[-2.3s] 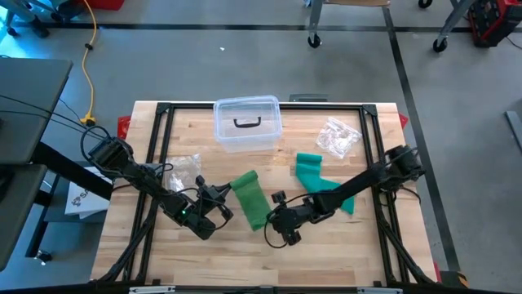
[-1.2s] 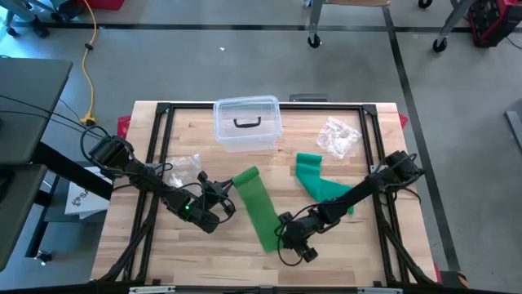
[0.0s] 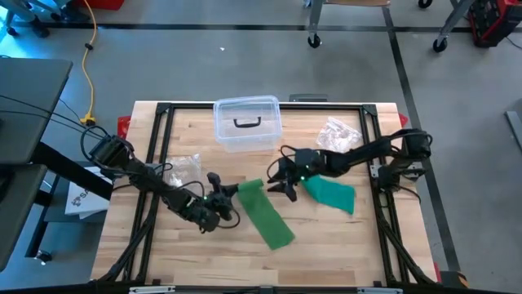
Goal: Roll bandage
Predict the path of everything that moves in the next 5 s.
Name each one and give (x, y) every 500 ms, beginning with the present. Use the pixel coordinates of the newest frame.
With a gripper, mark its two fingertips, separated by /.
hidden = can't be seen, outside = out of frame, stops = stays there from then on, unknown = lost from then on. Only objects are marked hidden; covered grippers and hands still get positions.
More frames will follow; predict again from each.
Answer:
robot's left gripper: (239, 186)/(239, 186) (242, 189)/(242, 189) (244, 191)/(244, 191) (244, 192)/(245, 195) (237, 189)/(240, 195) (240, 190)/(241, 191) (242, 192)/(242, 192) (244, 191)/(244, 191) (245, 191)/(246, 192) (248, 193)/(250, 197) (245, 191)/(245, 195)
robot's right gripper: (267, 190)/(267, 183) (266, 189)/(264, 181) (259, 197)/(254, 190) (255, 192)/(254, 190) (251, 193)/(250, 190) (254, 194)/(251, 188) (278, 189)/(274, 176) (277, 196)/(274, 186) (272, 200)/(268, 190) (268, 192)/(268, 191) (269, 200)/(269, 200)

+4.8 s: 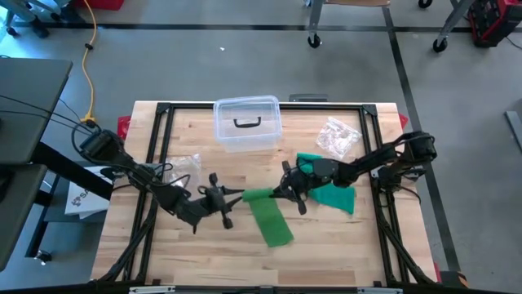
green bandage: (268, 216) (266, 217) (264, 212) (261, 207) (260, 206) (259, 203) (264, 195) (272, 194) (275, 200) (269, 212) (265, 215)
robot's left gripper: (245, 190)/(246, 193) (247, 190)/(248, 194) (246, 189)/(246, 189) (244, 182)/(244, 182) (244, 178)/(244, 179) (241, 181)/(241, 181) (250, 199)/(250, 199) (256, 214)/(256, 215) (256, 221)/(256, 221) (252, 218)/(252, 218) (251, 209)/(251, 210)
robot's right gripper: (269, 198)/(269, 197) (268, 203)/(268, 202) (275, 202)/(273, 193) (291, 226)/(287, 218) (277, 231)/(275, 227) (275, 233)/(275, 233) (272, 184)/(272, 184) (288, 153)/(288, 153) (289, 162)/(289, 162) (289, 198)/(289, 198) (288, 219)/(286, 210)

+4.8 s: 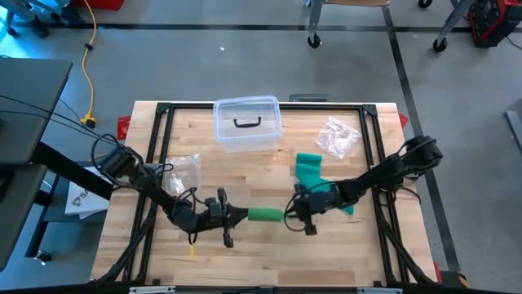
robot's right gripper: (285, 216)/(285, 214) (302, 221)/(296, 212) (291, 210)/(286, 211) (286, 218)/(283, 218) (287, 220)/(281, 224) (279, 210)/(274, 215) (274, 213)/(269, 219) (273, 225)/(272, 225) (262, 232)/(262, 232) (258, 194)/(258, 194) (258, 186)/(258, 186)

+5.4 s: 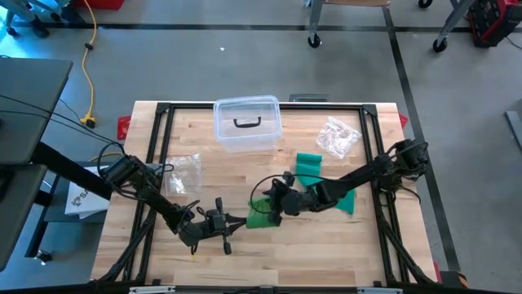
green bandage: (263, 214) (263, 214) (263, 214) (263, 214) (259, 232) (262, 234) (263, 233) (262, 226) (261, 219) (262, 217) (263, 215)
robot's left gripper: (248, 221)/(248, 221) (248, 221)/(248, 221) (248, 220)/(248, 220) (247, 224)/(247, 224) (247, 227)/(247, 227) (248, 229)/(248, 229) (251, 226)/(251, 226) (248, 220)/(248, 220) (248, 216)/(248, 216) (248, 212)/(248, 212) (245, 207)/(245, 207)
robot's right gripper: (261, 196)/(262, 193) (274, 196)/(276, 184) (270, 186)/(271, 170) (265, 190)/(262, 174) (260, 189)/(257, 174) (277, 214)/(274, 198) (270, 233)/(269, 214) (276, 230)/(278, 212) (270, 215)/(273, 200) (271, 211)/(271, 211) (275, 229)/(275, 229)

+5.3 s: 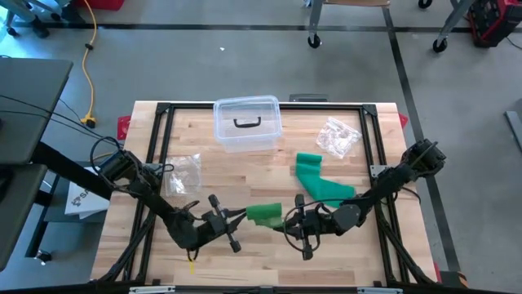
green bandage: (264, 214) (262, 218) (262, 219) (262, 218) (262, 217) (262, 218) (261, 219) (261, 225) (262, 234) stops
robot's left gripper: (250, 208)/(250, 208) (250, 216)/(250, 216) (248, 216)/(248, 216) (248, 215)/(248, 215) (248, 213)/(248, 213) (247, 213)/(247, 213) (247, 219)/(247, 219) (250, 230)/(250, 230) (250, 228)/(250, 228) (246, 229)/(246, 229) (247, 228)/(247, 232)
robot's right gripper: (274, 230)/(274, 230) (264, 220)/(264, 220) (260, 226)/(260, 222) (281, 249)/(276, 240) (263, 227)/(261, 220) (264, 227)/(264, 227) (256, 222)/(256, 222) (260, 218)/(260, 218) (269, 211)/(269, 207) (272, 229)/(272, 220) (262, 236)/(262, 225)

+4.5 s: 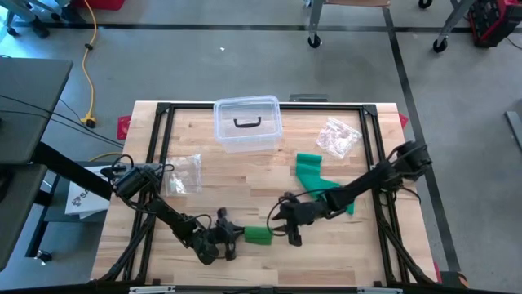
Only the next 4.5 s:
green bandage: (259, 235) (259, 236) (259, 236) (260, 235) (260, 238) (259, 242) (259, 245) stops
robot's left gripper: (246, 229)/(246, 229) (247, 228)/(247, 232) (243, 229)/(244, 240) (247, 224)/(250, 234) (254, 227)/(255, 236) (256, 238)/(254, 247) (252, 240)/(249, 252) (260, 237)/(259, 248) (260, 241)/(259, 249) (209, 185)/(213, 190)
robot's right gripper: (272, 229)/(272, 220) (262, 236)/(262, 225) (264, 241)/(263, 229) (264, 238)/(263, 226) (265, 243)/(263, 231) (267, 240)/(266, 228) (271, 236)/(270, 224) (281, 223)/(282, 212) (286, 219)/(287, 209) (298, 204)/(300, 194)

